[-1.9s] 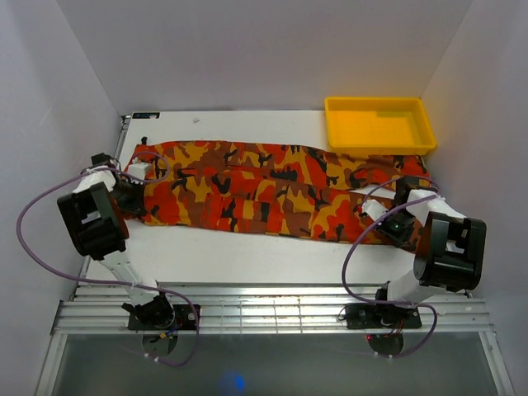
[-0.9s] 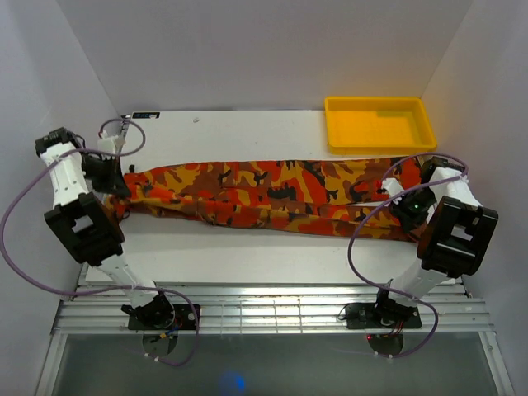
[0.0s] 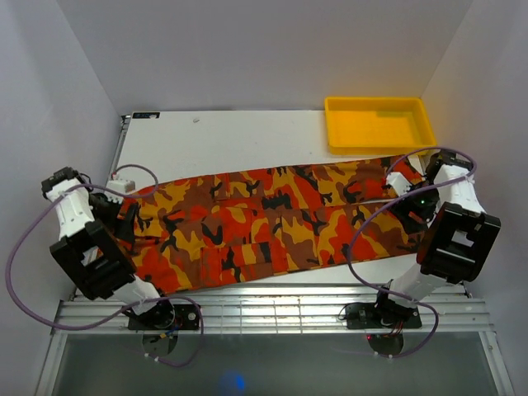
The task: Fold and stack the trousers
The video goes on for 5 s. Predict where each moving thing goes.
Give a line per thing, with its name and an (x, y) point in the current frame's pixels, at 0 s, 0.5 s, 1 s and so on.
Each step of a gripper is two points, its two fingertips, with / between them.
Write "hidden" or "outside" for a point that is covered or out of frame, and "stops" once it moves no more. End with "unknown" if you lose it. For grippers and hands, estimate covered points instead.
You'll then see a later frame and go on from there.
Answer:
orange camouflage trousers: (256, 227) (256, 227) (256, 214) (258, 206) (259, 207) (262, 208) (265, 212) (262, 210) stops
robot's left gripper: (112, 235)/(133, 241) (135, 205)/(151, 206) (134, 174)/(149, 174) (151, 159)/(169, 161) (179, 200)/(190, 207) (219, 234)/(223, 245) (201, 177)/(214, 188) (170, 181)/(187, 183) (157, 166)/(176, 166) (80, 212)/(102, 217) (84, 237)/(101, 241)
robot's right gripper: (407, 233)/(416, 216) (382, 206)/(390, 193) (377, 210)/(384, 201) (354, 184)/(359, 178) (343, 186)/(347, 180) (343, 183)/(348, 178) (346, 178)/(357, 167) (370, 224)/(377, 216) (394, 236)/(404, 225) (408, 263)/(421, 248) (412, 287)/(420, 271)

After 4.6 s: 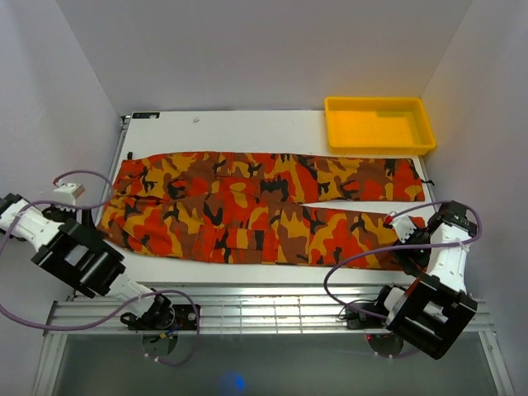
robot's left gripper: (82, 233)/(101, 236) (85, 236)/(103, 242) (95, 220)/(112, 229) (90, 222)/(103, 235) (104, 241)/(108, 251) (110, 240)/(110, 240) (90, 248)/(91, 248) (121, 227)/(128, 240) (111, 228)/(116, 240) (113, 233)/(118, 245) (113, 228)/(119, 246)
robot's right gripper: (407, 273)/(419, 258) (420, 287)/(426, 270) (427, 277)/(429, 266) (431, 268)/(431, 268) (435, 252)/(435, 252) (437, 251)/(437, 251) (450, 246)/(450, 246) (446, 249)/(446, 249) stops

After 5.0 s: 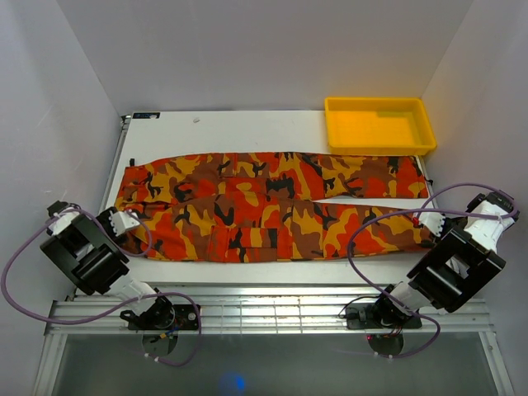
orange camouflage trousers: (265, 206) (267, 208) (267, 208) (267, 206) (261, 207) (237, 217) (231, 220) (231, 220) (231, 220) (231, 220) (229, 206)
robot's left gripper: (112, 228)/(119, 246) (121, 235)/(127, 250) (124, 241)/(129, 256) (123, 245)/(123, 245) (98, 240)/(98, 240) (66, 192)/(66, 192) (101, 199)/(101, 199) (99, 198)/(99, 198) (101, 200)/(101, 200) (101, 201)/(101, 201) (91, 200)/(91, 200)
robot's right gripper: (450, 250)/(450, 250) (453, 249)/(453, 249) (452, 250)/(452, 250) (455, 245)/(455, 245) (455, 242)/(455, 242) (483, 206)/(483, 206) (412, 245)/(416, 228) (372, 246)/(377, 232) (354, 235)/(362, 226) (355, 237)/(358, 233) (390, 204)/(390, 204)

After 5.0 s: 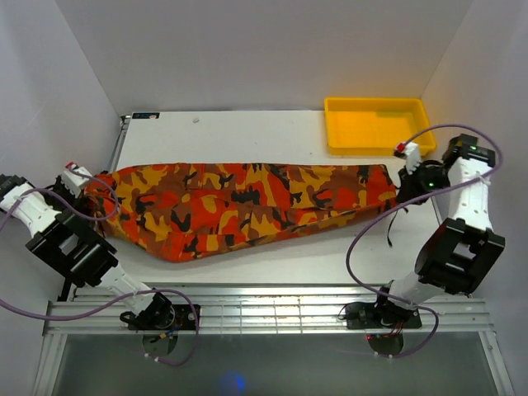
orange camouflage trousers: (229, 205) (241, 188) (241, 186) (243, 187) (243, 188) (239, 189) (236, 188) (235, 186) (236, 185) (236, 185) (249, 197)
robot's left gripper: (88, 199)/(88, 199) (71, 181)/(71, 181) (79, 168)/(79, 168) (59, 179)/(59, 179) (66, 174)/(66, 174) (76, 164)/(76, 164) (82, 165)/(82, 165) (88, 164)/(104, 171) (103, 186)/(119, 190) (118, 206)/(133, 208) (124, 180)/(139, 185)
robot's right gripper: (397, 200)/(397, 200) (432, 169)/(432, 169) (431, 160)/(431, 160) (446, 159)/(446, 159) (442, 154)/(442, 154) (431, 171)/(431, 171) (413, 165)/(413, 165) (399, 157)/(413, 151) (396, 180)/(410, 179) (389, 194)/(389, 194) (413, 213)/(413, 213)

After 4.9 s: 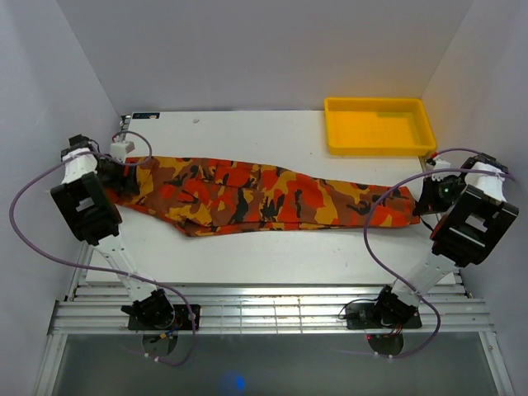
orange camouflage trousers: (249, 197) (249, 196) (249, 196) (249, 196) (246, 199) (243, 205) (243, 205) (251, 204) (267, 202) stops
robot's left gripper: (124, 189)/(139, 192) (184, 197)/(187, 215) (196, 210)/(196, 226) (192, 224)/(192, 224) (184, 230)/(184, 230) (196, 191)/(197, 207) (170, 178)/(179, 184) (131, 179)/(143, 179) (136, 202)/(144, 199) (118, 177)/(129, 175) (135, 169)/(146, 170)
robot's right gripper: (413, 213)/(413, 213) (413, 208)/(413, 208) (413, 208)/(413, 208) (413, 208)/(413, 208) (413, 208)/(413, 208) (407, 206)/(420, 207) (403, 192)/(411, 193) (403, 190)/(403, 190) (427, 181)/(427, 180) (416, 186)/(432, 185) (411, 200)/(426, 202)

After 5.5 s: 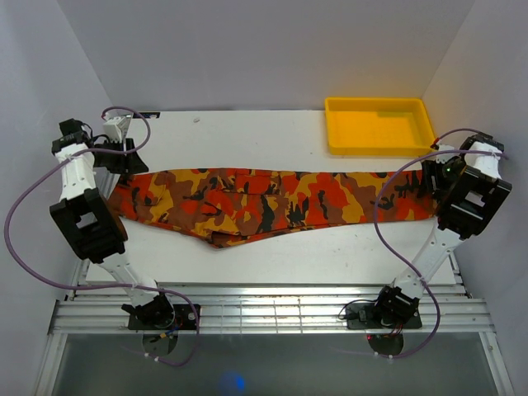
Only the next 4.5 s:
orange camouflage trousers: (266, 202) (266, 202) (266, 202) (273, 202) (280, 198) (253, 200) (243, 202) (237, 203) (233, 204) (230, 204)
robot's left gripper: (138, 168)/(149, 169) (139, 163)/(150, 165) (139, 162)/(149, 163) (140, 162)/(150, 163) (139, 162)/(150, 163) (139, 163)/(151, 165) (140, 170)/(153, 171) (141, 171)/(154, 171) (145, 176)/(157, 176) (145, 180)/(157, 180)
robot's right gripper: (418, 197)/(433, 198) (424, 198)/(441, 198) (420, 199)/(432, 200) (431, 200)/(431, 200) (436, 169)/(437, 169) (352, 155)/(353, 155) (294, 165)/(294, 165) (264, 177)/(265, 177) (252, 183)/(252, 183) (226, 194)/(244, 192)

